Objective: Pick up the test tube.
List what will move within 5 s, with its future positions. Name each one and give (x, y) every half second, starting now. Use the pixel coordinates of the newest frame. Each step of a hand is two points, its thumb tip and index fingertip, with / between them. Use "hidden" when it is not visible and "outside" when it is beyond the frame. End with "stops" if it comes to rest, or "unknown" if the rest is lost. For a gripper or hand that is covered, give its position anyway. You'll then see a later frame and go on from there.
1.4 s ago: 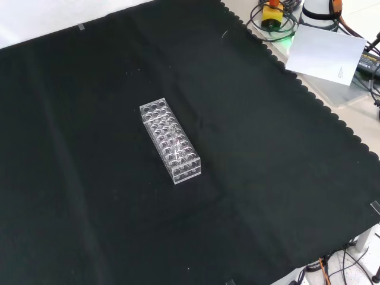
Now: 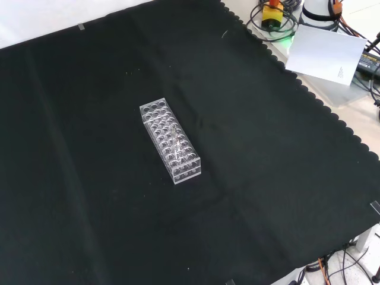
white robot hand: outside outside outside (189, 72)/(149, 85) (188, 96)/(151, 111) (183, 110)/(149, 127) (187, 115)/(157, 131) (189, 120)/(162, 135) (188, 124)/(165, 139) (183, 125)/(166, 135) (182, 127)/(164, 137)

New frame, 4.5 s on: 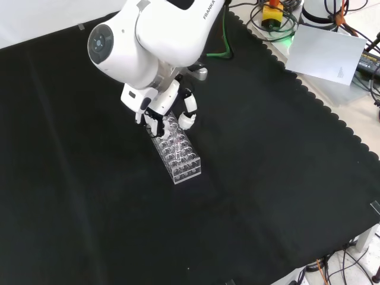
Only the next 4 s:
clear test tube: (175, 143) (175, 143) (175, 143) (175, 143) (175, 143) (177, 142) (175, 139) (174, 136) (172, 134)
white robot hand: (183, 125)/(166, 135) (182, 127)/(164, 137) (183, 134)/(166, 143) (181, 132)/(170, 137) (180, 129)/(171, 133) (181, 128)/(174, 131) (179, 125)/(171, 129) (177, 122)/(169, 126) (175, 119)/(166, 124)

